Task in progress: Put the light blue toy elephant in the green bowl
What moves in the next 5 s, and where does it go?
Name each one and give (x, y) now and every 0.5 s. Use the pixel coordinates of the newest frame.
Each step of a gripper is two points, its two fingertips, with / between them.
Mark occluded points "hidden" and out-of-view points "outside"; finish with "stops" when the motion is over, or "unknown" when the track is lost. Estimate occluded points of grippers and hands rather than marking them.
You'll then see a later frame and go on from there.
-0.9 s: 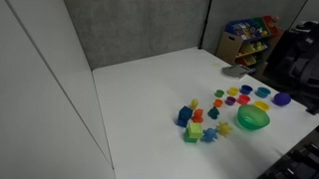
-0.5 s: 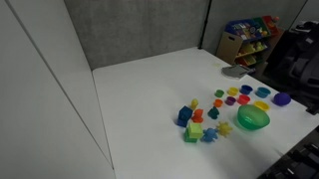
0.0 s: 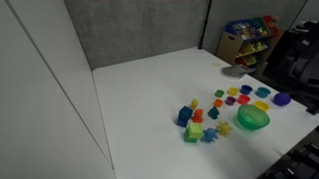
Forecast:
light blue toy elephant: (210, 135) (210, 135) (210, 135) (210, 135) (210, 135) (210, 135) (210, 135) (210, 135) (210, 135) (210, 131) (213, 119)
gripper: outside/(302, 51) (295, 58)/(277, 65) (273, 80)/(257, 86) (253, 99)/(239, 106) (251, 101)/(238, 109) (237, 108)/(228, 117) (221, 117)/(214, 127) (216, 123)/(210, 135) (212, 129)/(209, 137) (212, 127)/(210, 131) (215, 116)/(213, 119)

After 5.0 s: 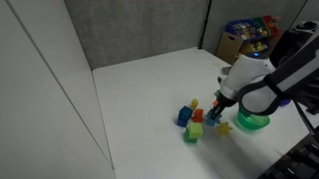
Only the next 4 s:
light blue toy elephant: (213, 119) (227, 115) (242, 110) (255, 106) (255, 115) (253, 121) (248, 116) stops
gripper: (215, 116)/(213, 119) (226, 103)/(223, 105) (245, 95)/(242, 96) (258, 102)/(255, 104) (256, 112)/(253, 113) (259, 112)/(250, 114) (262, 104)/(248, 108) (264, 96)/(248, 100) (269, 78)/(253, 82)

